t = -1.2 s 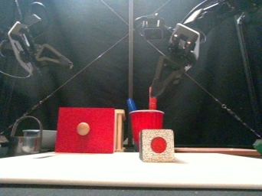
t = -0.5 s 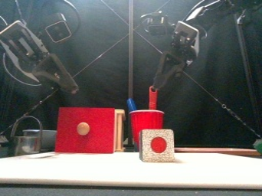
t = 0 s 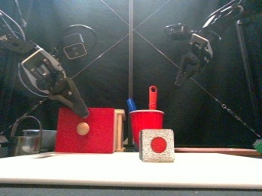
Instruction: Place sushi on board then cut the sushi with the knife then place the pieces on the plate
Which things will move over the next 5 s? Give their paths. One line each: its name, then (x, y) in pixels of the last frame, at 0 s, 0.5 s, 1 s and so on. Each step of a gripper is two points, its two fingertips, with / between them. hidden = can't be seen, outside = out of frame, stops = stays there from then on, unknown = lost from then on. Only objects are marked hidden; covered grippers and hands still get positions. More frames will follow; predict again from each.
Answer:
red drawer with wooden knob: (87, 130) (90, 130) (91, 131) stops
red plastic knife: (153, 117) (153, 117) (153, 117) (153, 117) (153, 117) (153, 117) (153, 117) (153, 117) (153, 116) (153, 113) (156, 94)
robot's left gripper: (82, 105)/(81, 104) (93, 105)/(92, 105) (97, 100)/(97, 99) (91, 57)/(91, 56) (85, 53)/(85, 52) (85, 57)/(85, 57) (82, 62)/(82, 61) (80, 62)/(80, 62) stops
robot's right gripper: (177, 77)/(177, 78) (181, 82)/(182, 83) (179, 78)/(180, 80) (173, 69)/(174, 75) (166, 83)/(164, 88) (156, 90)/(153, 97) (151, 91)/(148, 98) (153, 96)/(151, 100) (152, 94)/(150, 98) (152, 96)/(151, 96) (158, 71)/(158, 72)

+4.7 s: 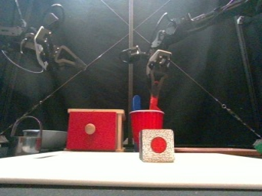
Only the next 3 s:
red plastic knife: (153, 112) (158, 83) (145, 72) (142, 66) stops
robot's left gripper: (79, 64)/(79, 64) (80, 64)/(80, 63) (83, 65)/(83, 64) (98, 69)/(96, 60) (111, 67)/(111, 57) (113, 67)/(113, 61) (113, 70)/(112, 64)
robot's right gripper: (153, 92)/(152, 93) (163, 60)/(163, 61) (167, 51)/(166, 52) (168, 46)/(168, 47) stops

